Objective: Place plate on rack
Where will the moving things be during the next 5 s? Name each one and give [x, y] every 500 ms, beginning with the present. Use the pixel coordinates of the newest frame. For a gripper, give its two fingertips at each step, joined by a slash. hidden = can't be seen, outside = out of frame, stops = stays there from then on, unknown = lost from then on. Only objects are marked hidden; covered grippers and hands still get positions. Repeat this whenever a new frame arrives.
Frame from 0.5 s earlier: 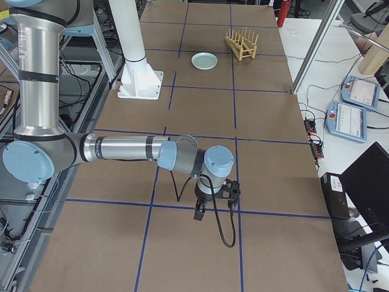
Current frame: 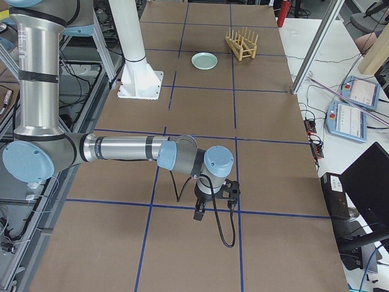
pale green plate: [204, 61] [204, 61] [204, 61] [204, 61] [204, 61] [204, 61] [204, 61] [205, 60] [205, 60] [210, 56] [215, 51]
robot's left gripper: outside outside outside [222, 6]/[224, 9] [219, 28]/[224, 31] [210, 53]/[217, 59] [208, 64]/[214, 71] [207, 67]/[212, 74] [208, 70]/[210, 72] [210, 69]/[210, 70] [224, 50]/[225, 50]

